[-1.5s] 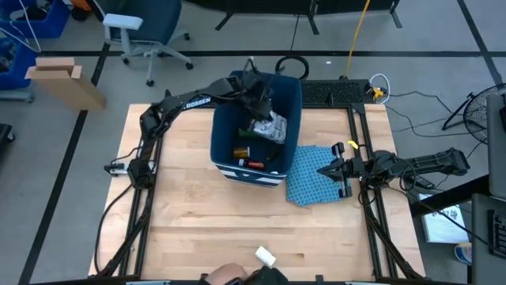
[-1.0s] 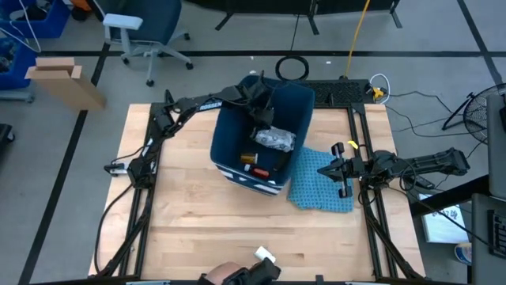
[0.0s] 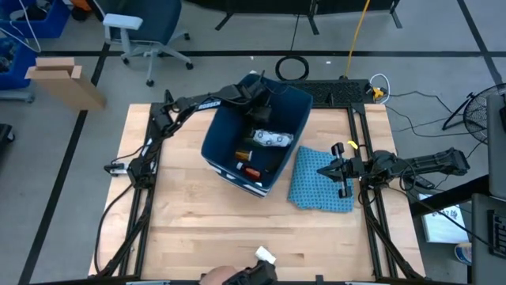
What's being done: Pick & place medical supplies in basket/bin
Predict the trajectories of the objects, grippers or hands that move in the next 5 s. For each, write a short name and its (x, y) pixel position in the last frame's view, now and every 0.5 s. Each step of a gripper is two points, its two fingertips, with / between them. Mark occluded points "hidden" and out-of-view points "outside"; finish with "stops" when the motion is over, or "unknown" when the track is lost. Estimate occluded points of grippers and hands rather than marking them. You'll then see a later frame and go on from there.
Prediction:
white patterned packet: (271, 138) (267, 135) (263, 132) (262, 131) (262, 131) (262, 131) (255, 129) (249, 128) stops
dark bottle: (274, 162) (274, 162) (274, 162) (274, 162) (274, 162) (274, 162) (273, 156) (271, 153) stops
green box: (255, 140) (254, 138) (253, 137) (253, 136) (253, 136) (253, 136) (248, 135) stops
robot's left gripper: (262, 127)/(260, 131) (269, 98)/(265, 111) (225, 86)/(225, 87) (207, 105)/(208, 105) (203, 124)/(203, 124) (212, 139)/(212, 139) (217, 148)/(217, 148) (219, 155)/(219, 155) (217, 156)/(217, 156) (200, 154)/(200, 154) (200, 163)/(200, 163)
robot's right gripper: (319, 170)/(319, 170) (319, 170)/(319, 170) (315, 159)/(315, 159) (314, 154)/(314, 154) (312, 143)/(312, 143) (306, 131)/(306, 131) (293, 117)/(293, 117) (286, 112)/(286, 112) (287, 113)/(287, 113) (299, 126)/(299, 126) (311, 156)/(311, 156)

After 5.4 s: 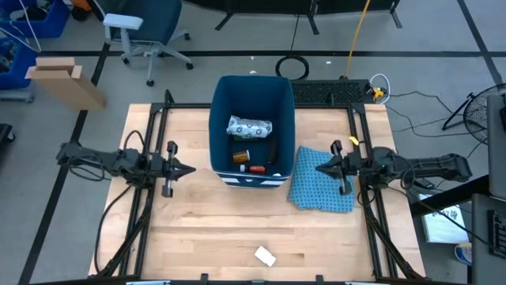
robot's right gripper: (317, 166)/(317, 166) (322, 163)/(322, 163) (318, 165)/(318, 165) (319, 164)/(319, 164) (329, 163)/(329, 163) (291, 201)/(291, 201) (267, 237)/(268, 225) (260, 248)/(263, 232) (262, 257)/(265, 243) (265, 265)/(268, 252) (267, 263)/(268, 252)

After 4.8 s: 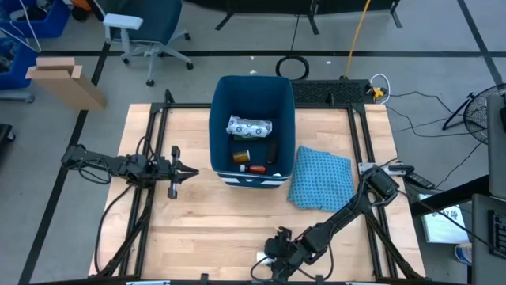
white pill bottle: (267, 258) (263, 253) (263, 244) (288, 218) (309, 194) (306, 178) (299, 162) (271, 139) (258, 136) (258, 129) (255, 129)
robot's right gripper: (265, 264)/(267, 251) (265, 261)/(266, 252) (262, 253)/(261, 242) (289, 223)/(286, 211) (315, 197)/(312, 185) (309, 185)/(308, 175) (303, 172)/(303, 161) (274, 139)/(275, 128) (256, 142)/(256, 132) (256, 129)/(257, 119) (255, 133)/(256, 123)

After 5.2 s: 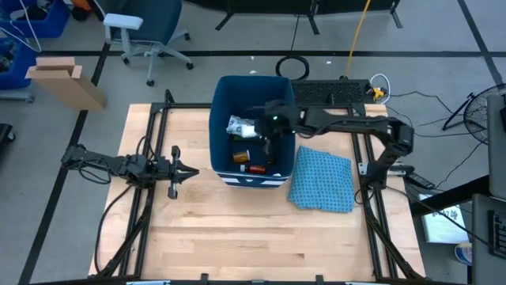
white pill bottle: (252, 131) (252, 135) (252, 138) (251, 142) (253, 150) stops
robot's right gripper: (253, 133)/(253, 124) (265, 146)/(265, 138) (264, 149)/(263, 141) (254, 143)/(253, 135) (261, 160)/(260, 152) (262, 160)/(261, 152) (260, 147)/(260, 135) (280, 131)/(282, 119) (303, 151)/(303, 150) (315, 170)/(315, 170) (320, 170)/(320, 170)

